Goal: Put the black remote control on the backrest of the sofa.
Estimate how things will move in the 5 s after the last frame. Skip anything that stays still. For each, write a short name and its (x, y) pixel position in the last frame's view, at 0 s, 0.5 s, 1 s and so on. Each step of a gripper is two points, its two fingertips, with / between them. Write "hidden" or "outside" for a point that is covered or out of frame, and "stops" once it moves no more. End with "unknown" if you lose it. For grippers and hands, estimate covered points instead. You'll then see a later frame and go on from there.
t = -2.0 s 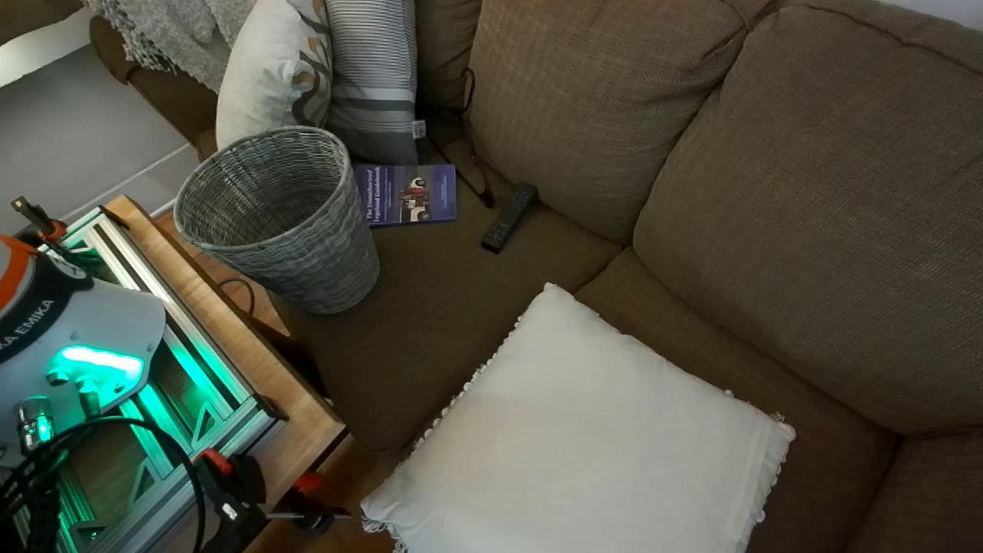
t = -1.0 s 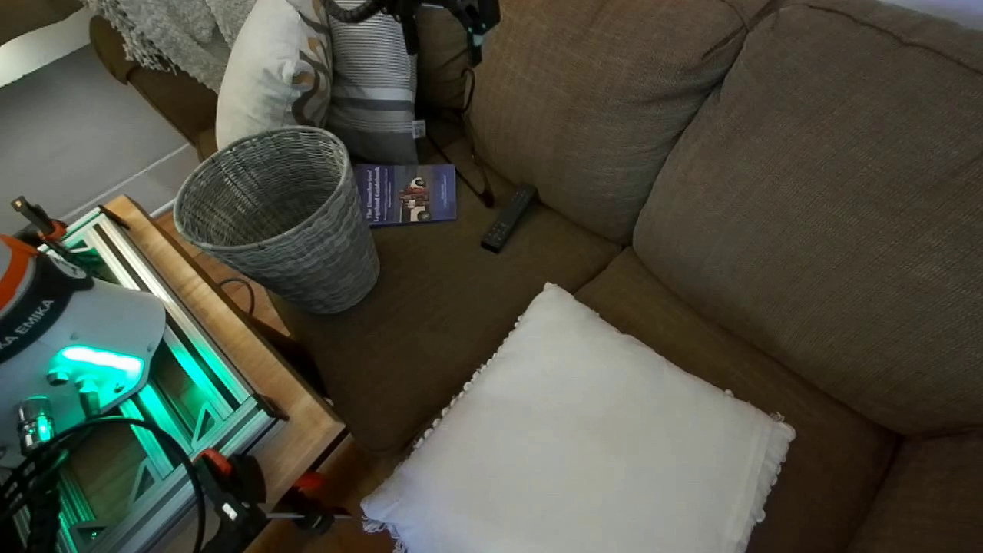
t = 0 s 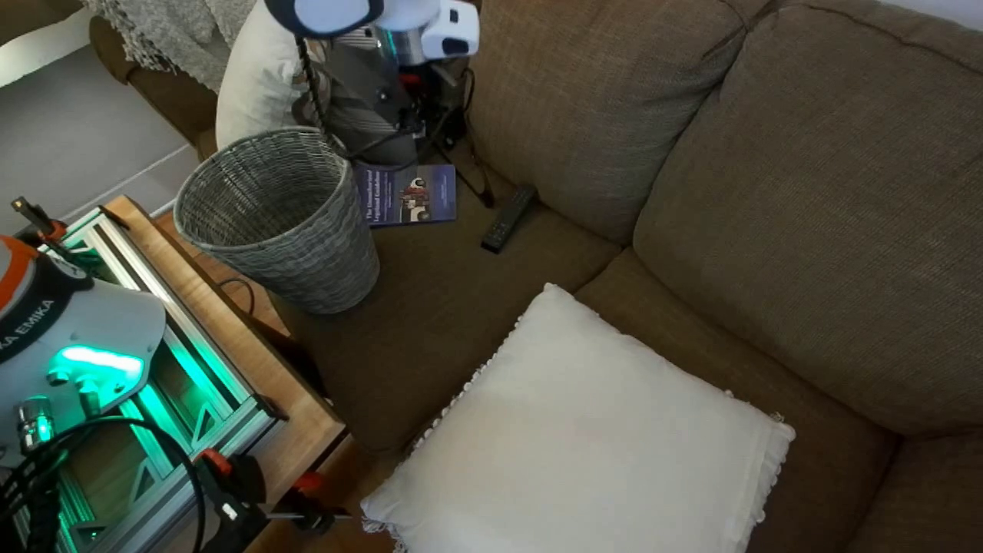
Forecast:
gripper: (451, 147)/(415, 120) (430, 185)/(405, 152) (479, 205)/(460, 168) (516, 198)/(488, 171) (530, 195)/(496, 174) (520, 216)/(481, 205) (508, 230)/(470, 221) (505, 233)/(469, 224) (516, 229)/(481, 223) (514, 229)/(479, 223) (516, 241)/(484, 231)

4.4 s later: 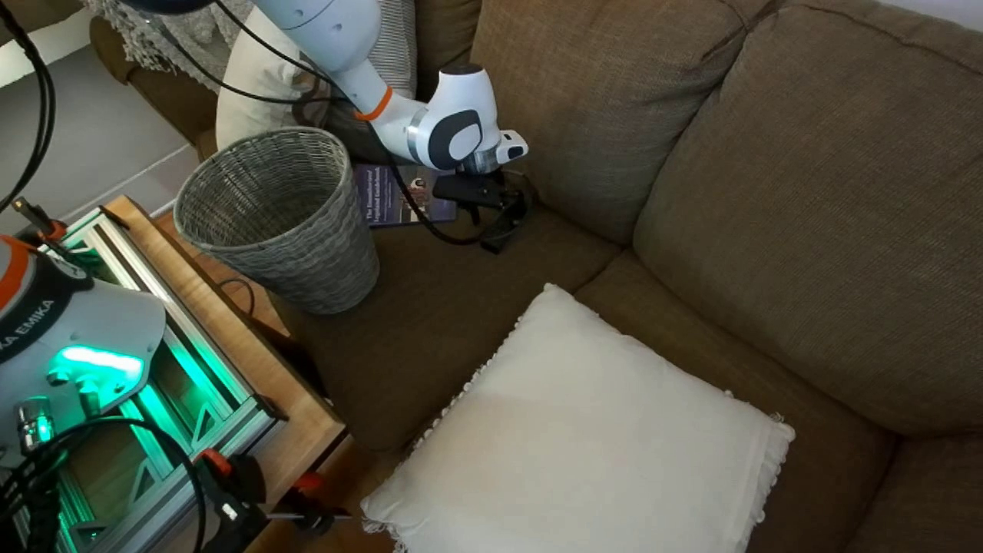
black remote control: (510, 218) (510, 218) (510, 221) (509, 211) (514, 205) (543, 216) (533, 244) stops
gripper: (514, 229)/(479, 223) (515, 236)/(482, 227) (515, 250)/(495, 242) (505, 242)/(485, 236) (525, 202)/(500, 196) (549, 124)/(518, 119) (569, 89)/(527, 84) (523, 205)/(478, 191) (524, 262)/(489, 248) (529, 258)/(493, 246) (546, 272)/(507, 261)

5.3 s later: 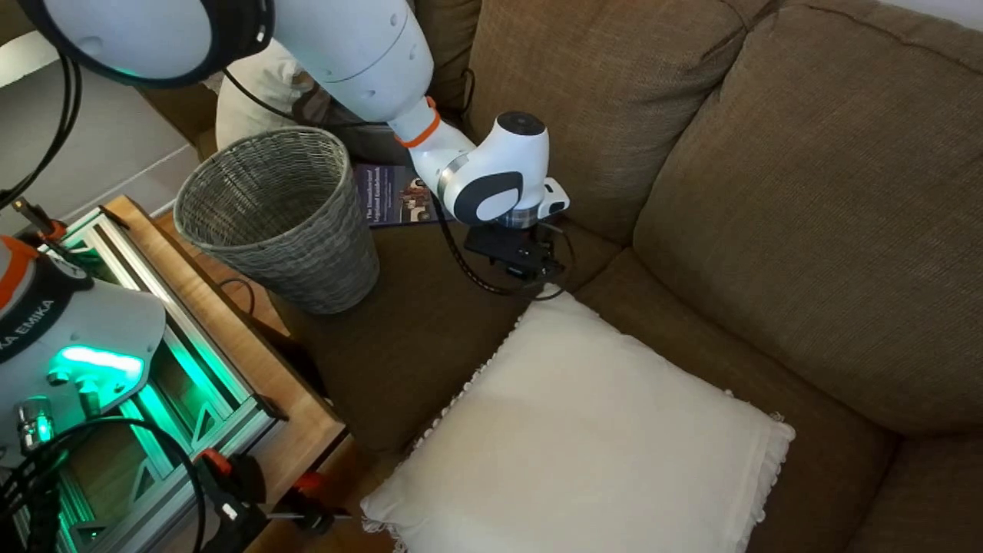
black remote control: (533, 244) (533, 244) (533, 244) (533, 244) (532, 241) (519, 217) (489, 179) (518, 119) (547, 58) (563, 17) (565, 2)
gripper: (534, 276)/(496, 264) (544, 267)/(508, 256) (545, 267)/(508, 255) (538, 264)/(513, 255) (539, 260)/(520, 253) (525, 237)/(502, 233) (494, 200)/(467, 198) (557, 61)/(526, 61) (578, 52)/(548, 50) (590, 12)/(563, 6) (591, 3)/outside

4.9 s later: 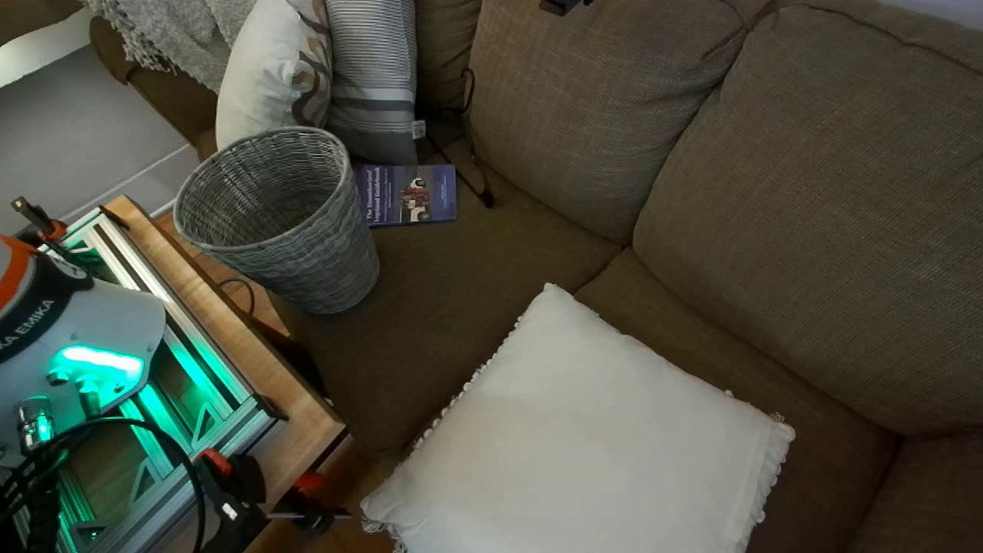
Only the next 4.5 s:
gripper: (592, 2)/outside (592, 3)/outside (585, 8)/(560, 3) outside outside outside outside outside outside outside

